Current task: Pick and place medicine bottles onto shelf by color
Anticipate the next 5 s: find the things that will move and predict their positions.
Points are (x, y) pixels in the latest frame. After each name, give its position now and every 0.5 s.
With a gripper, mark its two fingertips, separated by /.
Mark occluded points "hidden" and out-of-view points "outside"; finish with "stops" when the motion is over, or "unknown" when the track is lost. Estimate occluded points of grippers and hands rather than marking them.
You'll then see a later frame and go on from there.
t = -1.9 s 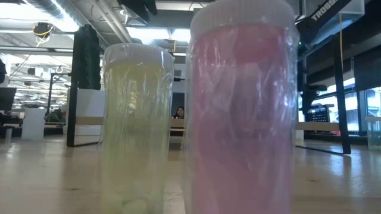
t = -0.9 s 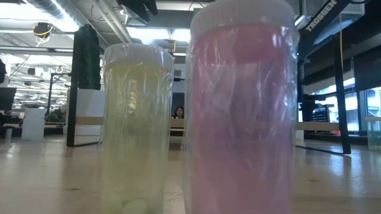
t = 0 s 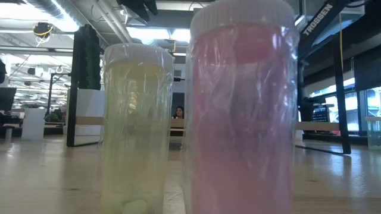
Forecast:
robot's right gripper: (295, 131)/(305, 129) (296, 132)/(304, 131) (297, 133)/(307, 131) (292, 128)/(302, 127) (290, 126)/(300, 124) (288, 125)/(298, 124) (288, 125)/(298, 124) (289, 126)/(299, 124) (288, 126)/(298, 124) (289, 129)/(299, 127) (289, 130)/(298, 128)

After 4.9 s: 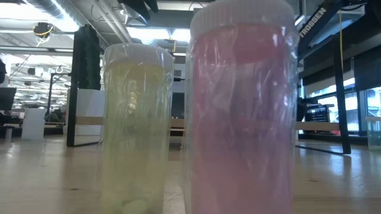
robot's left gripper: (149, 20)/(157, 13) (149, 20)/(157, 13) (149, 20)/(156, 13) (150, 20)/(156, 13) (150, 20)/(156, 12) (149, 16)/(153, 7) (146, 16)/(150, 7) (143, 14)/(145, 1) stops
robot's right gripper: (289, 130)/(298, 128) (290, 129)/(297, 128) (275, 101)/(280, 100) (246, 71)/(249, 72) (223, 47)/(225, 50) (211, 58)/(212, 61) (190, 82)/(189, 83) (185, 93)/(182, 94) (183, 95)/(181, 97) (183, 99)/(181, 101) (182, 99)/(180, 101)

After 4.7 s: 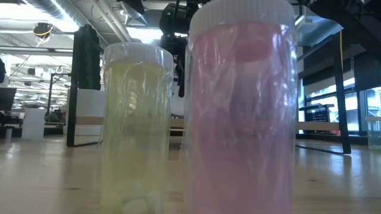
robot's left gripper: (143, 14)/(146, 1) (143, 14)/(146, 1) (143, 15)/(146, 3) (143, 15)/(146, 3) (143, 15)/(146, 3) (144, 15)/(147, 3) (141, 20)/(152, 11) (144, 28)/(156, 20) (146, 40)/(159, 35) stops
robot's right gripper: (182, 99)/(180, 100) (183, 102)/(181, 104) (181, 102)/(179, 103) (181, 101)/(179, 103) (181, 97)/(180, 99) (191, 67)/(192, 72) (202, 78)/(209, 82) (202, 90)/(212, 94) (201, 89)/(210, 94) (198, 88)/(207, 93) (195, 87)/(204, 92)

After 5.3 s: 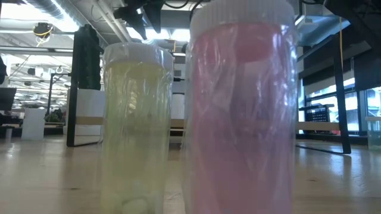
robot's right gripper: (196, 88)/(205, 92) (194, 90)/(207, 95) (193, 103)/(208, 108) (194, 116)/(209, 119) (193, 119)/(209, 121) (194, 120)/(209, 122) (193, 122)/(208, 124) (195, 123)/(205, 125) (197, 123)/(205, 124) (198, 123)/(205, 125) (199, 120)/(206, 121)

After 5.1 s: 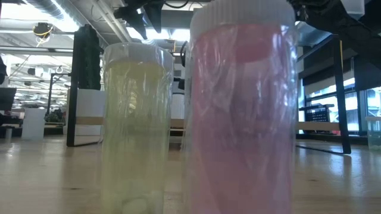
robot's left gripper: (147, 40)/(159, 35) (147, 39)/(159, 35) (147, 39)/(159, 34) (147, 39)/(159, 34) (152, 37)/(160, 32) (155, 31)/(157, 24) (146, 21)/(148, 13) (146, 18)/(147, 9) stops
robot's right gripper: (200, 120)/(207, 121) (206, 106)/(212, 108) (216, 87)/(219, 89) (218, 84)/(218, 86) (217, 81)/(215, 83) (211, 87)/(208, 90) (204, 87)/(201, 90) (219, 98)/(215, 101) (214, 101)/(211, 103) stops

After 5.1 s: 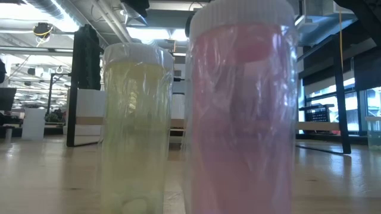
robot's left gripper: (146, 18)/(148, 9) (146, 18)/(148, 9) (146, 18)/(148, 9) (146, 18)/(148, 9) (146, 18)/(148, 9) (146, 18)/(148, 9) (151, 16)/(153, 7) (153, 16)/(158, 9) stops
robot's right gripper: (217, 101)/(212, 103) (217, 101)/(212, 103) (217, 97)/(212, 100) (223, 94)/(217, 98) (221, 89)/(215, 93) (203, 79)/(206, 83) (201, 95)/(209, 99) (200, 103)/(208, 105) (200, 102)/(208, 105) (200, 102)/(208, 105) (194, 99)/(202, 102)

